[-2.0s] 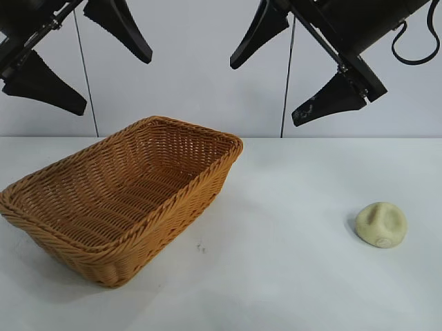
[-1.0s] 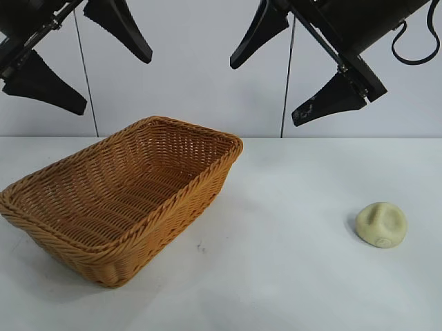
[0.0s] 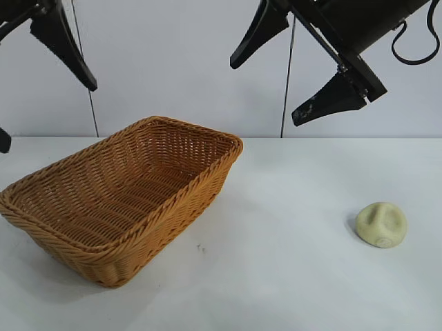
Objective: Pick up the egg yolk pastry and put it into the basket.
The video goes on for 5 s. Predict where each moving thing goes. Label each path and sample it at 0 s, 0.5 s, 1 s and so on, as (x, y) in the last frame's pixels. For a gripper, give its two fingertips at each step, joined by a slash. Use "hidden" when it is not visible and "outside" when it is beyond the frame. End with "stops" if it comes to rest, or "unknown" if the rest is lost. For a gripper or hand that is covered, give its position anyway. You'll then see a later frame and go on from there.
brown wicker basket: (122, 197) (122, 197) (122, 197) (122, 197) (122, 197) (122, 197) (138, 195) (169, 168) (179, 168) (197, 166) (194, 198)
robot's left gripper: (25, 140)/(84, 100) (9, 152)/(74, 113) outside/(63, 158) (12, 256)/(71, 211) (54, 273)/(101, 228) (39, 281)/(77, 245) (63, 268)/(71, 261) (91, 217)/(98, 211) (82, 197)/(90, 193) (105, 179)/(112, 177) (107, 197)/(114, 195)

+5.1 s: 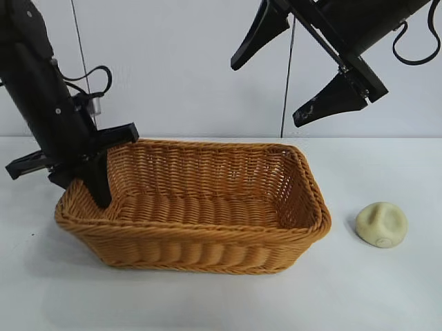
robot's left gripper: (107, 212)/(114, 211) (104, 222)/(119, 218) (91, 210)/(134, 198) (49, 124)/(94, 123) outside/(18, 111) outside outside stops
robot's right gripper: (247, 86)/(286, 121) (247, 86)/(286, 121) (247, 86)/(286, 121) (247, 86)/(286, 121) (247, 86)/(286, 121) (247, 86)/(286, 121) (247, 86)/(286, 121) (247, 86)/(286, 121) (254, 92)/(294, 123) (346, 104)/(398, 112) (390, 107)/outside

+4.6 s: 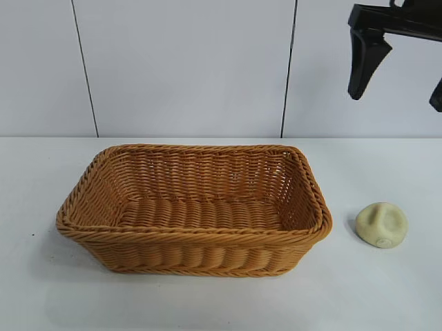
pale yellow egg yolk pastry: (381, 225) (381, 225) (381, 225) (381, 225) (381, 201) (378, 132) (327, 94) (243, 105) (193, 133) (188, 185) (190, 208)
robot's right gripper: (369, 104)/(422, 112) (382, 123)/(434, 130) (364, 191)/(413, 199) (357, 233)/(404, 240) (379, 233)/(386, 234) (376, 122)/(381, 123) (326, 103)/(331, 104) (219, 113)/(224, 113) (185, 140)/(190, 141) (182, 186)/(187, 186) (166, 195)/(208, 192)

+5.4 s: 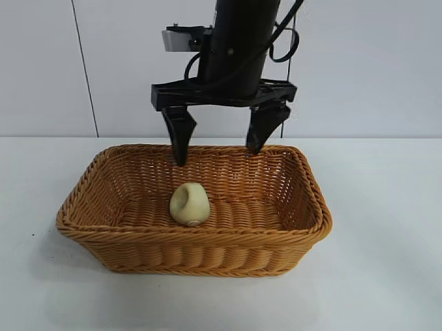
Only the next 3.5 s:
robot's right gripper: (191, 164)/(236, 158) (217, 119)/(261, 114) (336, 101)/(380, 99) (386, 104)/(431, 103) (434, 140)/outside outside outside outside

